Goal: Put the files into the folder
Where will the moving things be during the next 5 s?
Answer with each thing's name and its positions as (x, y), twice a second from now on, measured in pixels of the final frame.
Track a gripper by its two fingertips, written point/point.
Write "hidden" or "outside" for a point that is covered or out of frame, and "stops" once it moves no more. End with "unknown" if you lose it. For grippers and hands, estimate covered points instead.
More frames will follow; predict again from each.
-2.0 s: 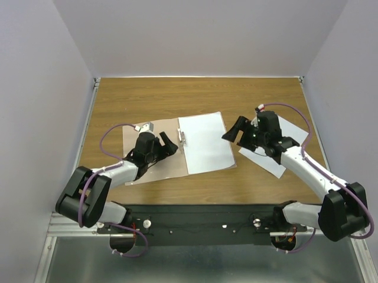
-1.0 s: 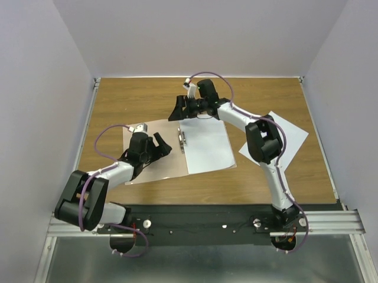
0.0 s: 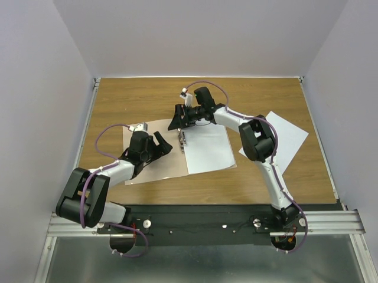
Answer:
robot's left gripper: (159, 153)/(172, 147) (159, 153)/(172, 147) (159, 153)/(172, 147) (159, 153)/(172, 147) (157, 153)/(170, 146) (166, 134)/(176, 129) (173, 137)/(178, 135) (175, 139)/(179, 137) (177, 139)/(179, 138) (179, 138)/(179, 138) (180, 138)/(180, 138)
robot's right gripper: (168, 130)/(176, 129) (167, 132)/(175, 131) (168, 135)/(175, 133) (168, 139)/(175, 137) (168, 132)/(177, 128) (188, 128)/(203, 127) (196, 128)/(212, 128) (196, 129)/(212, 129) (196, 129)/(212, 129) (191, 138)/(205, 138) (184, 143)/(195, 147)

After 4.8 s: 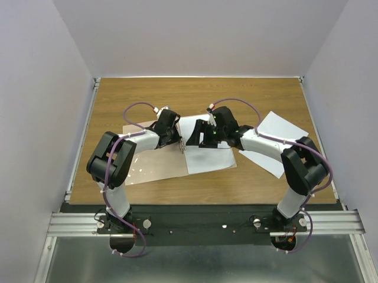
robot's right gripper: (186, 144)/(198, 146) (183, 143)/(193, 147) (182, 142)/(191, 146) (183, 142)/(189, 145) (182, 143)/(186, 145) (184, 148)/(185, 149) (186, 151)/(186, 151) (187, 152)/(187, 152) stops

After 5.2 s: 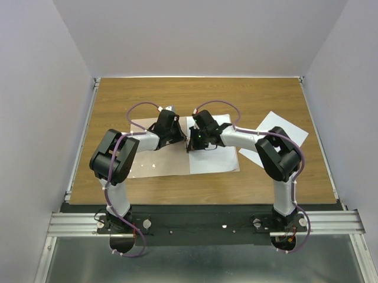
open tan folder with clipped page: (183, 146) (183, 146) (182, 147) (182, 147) (182, 147) (184, 146) (191, 140) stops
robot's left gripper: (184, 137)/(184, 137) (184, 137)/(184, 137) (182, 138)/(185, 137) (171, 134)/(186, 129) (143, 148)/(158, 139) (140, 151)/(155, 141) (141, 152)/(155, 142) (157, 131)/(172, 124) (225, 127)/(240, 131) (244, 137)/(257, 144) (244, 141)/(257, 147)
robot's right gripper: (190, 150)/(190, 150) (189, 150)/(191, 150) (189, 144)/(201, 144) (198, 142)/(213, 141) (180, 143)/(192, 140) (186, 142)/(191, 141) (193, 136)/(199, 134) (205, 121)/(223, 121) (276, 144)/(289, 158) (274, 159)/(287, 174) (270, 148)/(280, 162)

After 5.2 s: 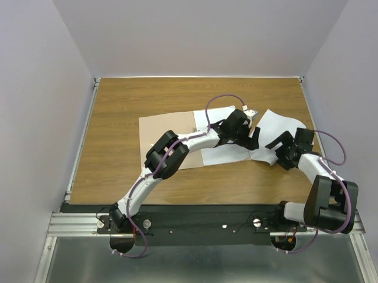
white paper sheet: (275, 137) (275, 132) (276, 127) (251, 122) (207, 117) (191, 127) (189, 125) (189, 128) (184, 132) stops
robot's left gripper: (244, 141)/(257, 147) (244, 141)/(257, 147) (236, 138)/(250, 143) (194, 121)/(209, 122) (155, 141)/(170, 135) (144, 154)/(158, 146) (141, 160)/(155, 151) stops
robot's right gripper: (267, 147)/(277, 161) (269, 153)/(274, 159) (274, 148)/(276, 150) (271, 120)/(273, 122) (214, 109)/(215, 109) (205, 132)/(206, 132) (204, 129)/(205, 130) (201, 136)/(203, 136) (197, 140)/(199, 140) (192, 144)/(195, 144) (196, 141)/(198, 142)

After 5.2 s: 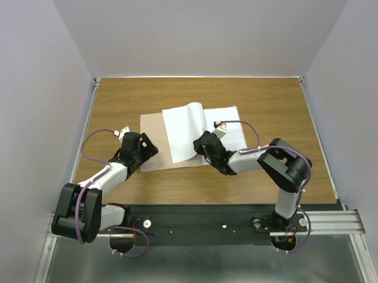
white paper sheet: (184, 131) (180, 132) (178, 132) (181, 134) (181, 134) (181, 134) (180, 134) (178, 135) (176, 135) stops
robot's right gripper: (194, 141)/(196, 142) (188, 145)/(189, 146) (185, 143)/(195, 146) (196, 135)/(212, 140) (206, 124)/(219, 128) (196, 131)/(206, 133) (195, 131)/(202, 133) (196, 132)/(200, 134) (194, 132)/(197, 134) (193, 134)/(194, 135) (192, 137)/(192, 137)

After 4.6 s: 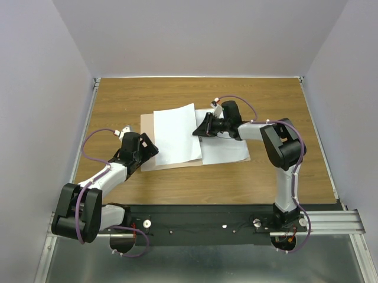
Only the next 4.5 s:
white paper sheet: (176, 135) (174, 137) (172, 137) (170, 137) stops
robot's right gripper: (193, 134)/(194, 135) (192, 137)/(192, 137) (188, 137)/(188, 137) (186, 138)/(186, 138) (186, 139)/(186, 139) (186, 139)/(186, 139) (186, 140)/(186, 140) stops

